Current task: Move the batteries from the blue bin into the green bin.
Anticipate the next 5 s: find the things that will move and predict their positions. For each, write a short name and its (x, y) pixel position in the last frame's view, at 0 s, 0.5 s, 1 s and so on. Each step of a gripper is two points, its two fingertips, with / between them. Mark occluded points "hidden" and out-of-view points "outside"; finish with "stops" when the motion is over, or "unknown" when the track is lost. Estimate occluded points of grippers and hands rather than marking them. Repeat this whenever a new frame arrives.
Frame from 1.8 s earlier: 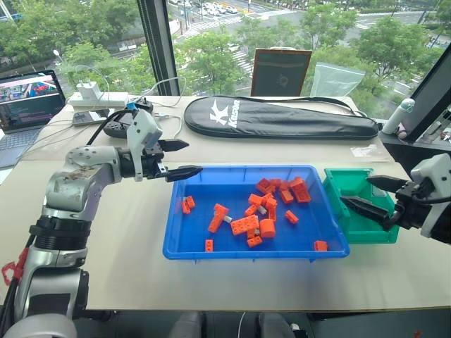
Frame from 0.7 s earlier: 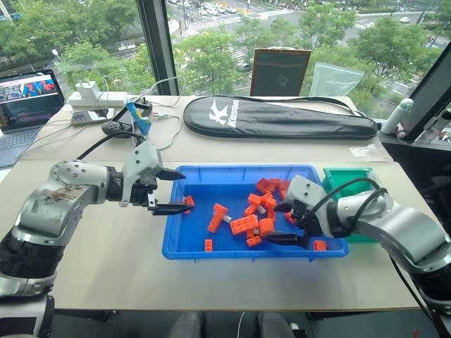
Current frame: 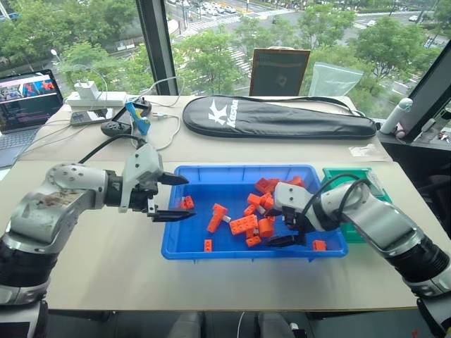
gray battery: (256, 230) (254, 229) (254, 229) (260, 233) (265, 238) (274, 245) (278, 250) (280, 251) (278, 254) (274, 230) (302, 199)
rounded orange block: (266, 227) (268, 220) (298, 190) (301, 200) (305, 210) (307, 218) (306, 218) (305, 218) hidden hidden (307, 221)
left gripper: (190, 182)/(197, 213) (190, 186)/(197, 218) (194, 187)/(199, 219) (192, 188)/(198, 221) (191, 190)/(196, 223) (190, 192)/(195, 224) (194, 192)/(198, 225) (194, 196)/(199, 229) (191, 200)/(196, 232) (191, 195)/(196, 227) (196, 188)/(201, 220)
right gripper: (262, 215)/(264, 244) (268, 210)/(264, 228) (287, 165)/(278, 194) (273, 183)/(266, 203) (260, 200)/(254, 213) (250, 213)/(245, 220) (270, 210)/(273, 234) (277, 219)/(289, 246) (268, 232)/(283, 253) (272, 219)/(277, 231) (306, 196)/(304, 203)

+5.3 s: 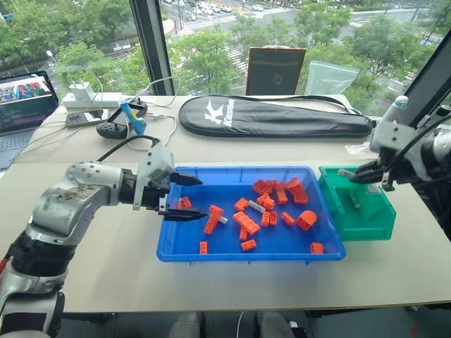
gray battery: (348, 175) (350, 206) hidden hidden hidden (350, 206) (350, 206) hidden hidden hidden hidden
small orange brick: (263, 199) (261, 199) (263, 200) (266, 202) (269, 204) (291, 185) (290, 188) hidden hidden hidden hidden
left gripper: (203, 182)/(209, 214) (202, 183)/(208, 214) (200, 183)/(206, 214) (198, 183)/(204, 214) (195, 182)/(202, 214) stops
right gripper: (353, 173)/(350, 180) (357, 158)/(348, 184) (319, 165)/(311, 188) (295, 180)/(289, 196) (271, 196)/(266, 204) (291, 174)/(284, 185) (275, 170)/(263, 191) (254, 195)/(242, 208) (254, 196)/(249, 203) (254, 197)/(245, 210) (252, 200)/(237, 219)

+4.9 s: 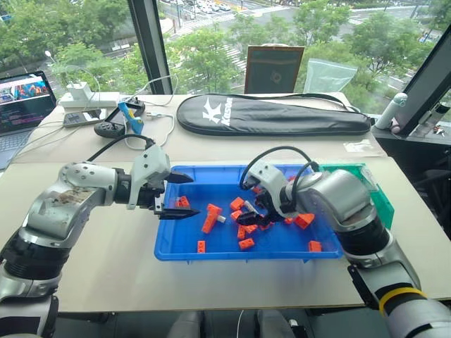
gray battery: (250, 209) (249, 208) (249, 208) (292, 185) (345, 157) (350, 196) hidden hidden (348, 196) (348, 196) hidden
long stepped orange block: (210, 219) (210, 219) (210, 219) (211, 219) (212, 218) (209, 218) (210, 218) (209, 218) (207, 217) (210, 208) (240, 183)
left gripper: (195, 180)/(200, 211) (195, 180)/(200, 211) (195, 180)/(200, 211) (201, 178)/(206, 209) (210, 176)/(214, 206) (202, 169)/(209, 199) (181, 166)/(192, 196) (174, 166)/(185, 196) (173, 168)/(185, 197) (173, 167)/(185, 197) (175, 166)/(188, 194)
right gripper: (252, 199)/(235, 220) (252, 204)/(243, 213) (252, 206)/(245, 213) (294, 184)/(289, 189) (346, 158)/(342, 163) (345, 153)/(328, 180) (245, 189)/(236, 217) (215, 197)/(215, 226) (207, 200)/(213, 225) (216, 200)/(217, 210) (245, 171)/(242, 186)

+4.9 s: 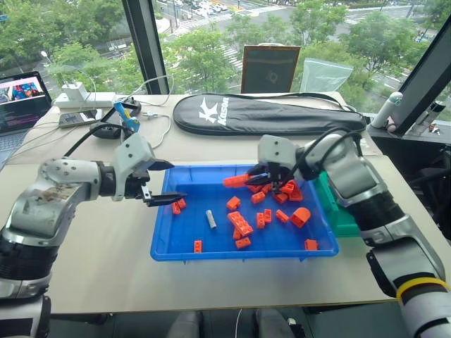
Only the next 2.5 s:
gray battery: (210, 219) (210, 219) (210, 219) (210, 219) (204, 214) (298, 154)
long stepped orange block: (237, 181) (252, 192) hidden hidden hidden (254, 193)
left gripper: (175, 166)/(187, 194) (177, 165)/(189, 194) (175, 164)/(185, 193) (175, 164)/(186, 193) (176, 164)/(188, 193) (192, 153)/(203, 183)
right gripper: (247, 173)/(244, 183) (237, 167)/(233, 196) (214, 204)/(204, 229) (210, 206)/(204, 226) (208, 210)/(204, 219) (303, 154)/(297, 161)

